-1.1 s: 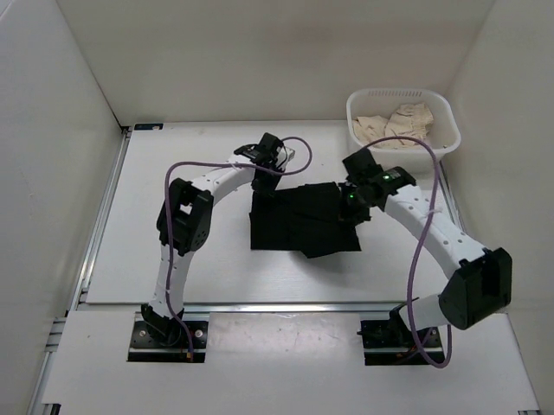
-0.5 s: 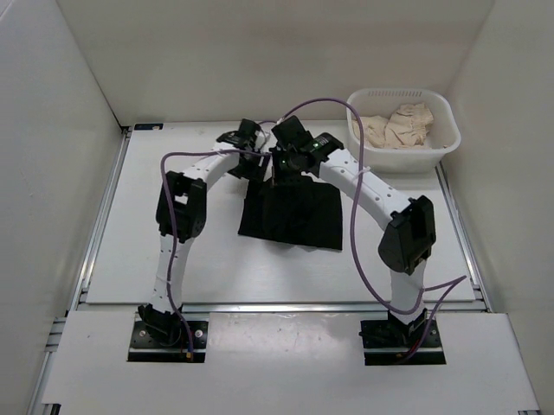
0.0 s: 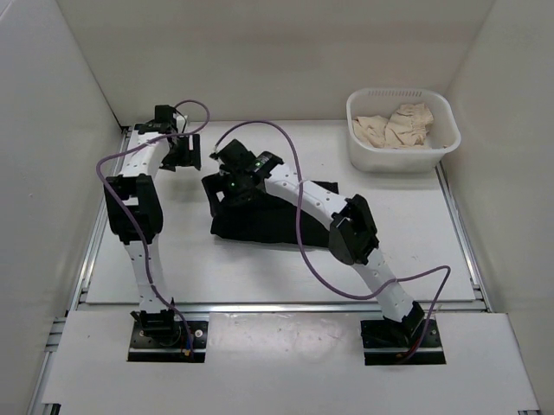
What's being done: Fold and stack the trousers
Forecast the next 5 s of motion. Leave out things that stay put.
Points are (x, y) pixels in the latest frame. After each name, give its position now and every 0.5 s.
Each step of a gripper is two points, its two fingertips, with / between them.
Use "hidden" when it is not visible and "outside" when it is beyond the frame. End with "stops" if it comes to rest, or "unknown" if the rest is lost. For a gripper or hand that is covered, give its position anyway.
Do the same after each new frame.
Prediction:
black trousers: (277, 214) (280, 213) (280, 214) (271, 206) (267, 209) (265, 211) (265, 211) (263, 214) (261, 215) (259, 216) (256, 221)
robot's left gripper: (177, 170)/(200, 169) (228, 172)/(251, 177) (258, 183)/(266, 186) (224, 157)/(228, 158) (194, 176)/(218, 177) (185, 181)/(210, 180) (171, 187)/(196, 184) (201, 248)/(223, 244) (196, 244)/(218, 239) (205, 233)/(207, 232) (200, 251)/(211, 247)
robot's right gripper: (213, 213)/(237, 204) (299, 186)/(327, 188) (315, 239)/(336, 247) (324, 242)/(324, 242) (320, 233)/(340, 239) (317, 221)/(335, 229) (320, 208)/(338, 214) (319, 231)/(319, 231) (314, 201)/(333, 210) (316, 198)/(317, 199) (315, 191)/(323, 198)

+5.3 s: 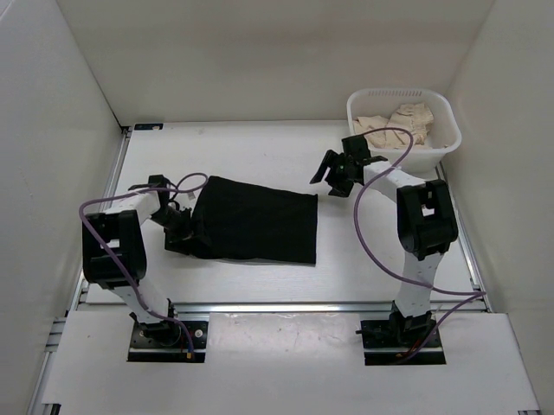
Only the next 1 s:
robot's left gripper: (190, 253)/(211, 245) (155, 223)/(179, 214) (76, 213)/(106, 198)
robot's right gripper: (311, 182)/(328, 193) (325, 191)/(352, 197) (372, 202)/(404, 208)

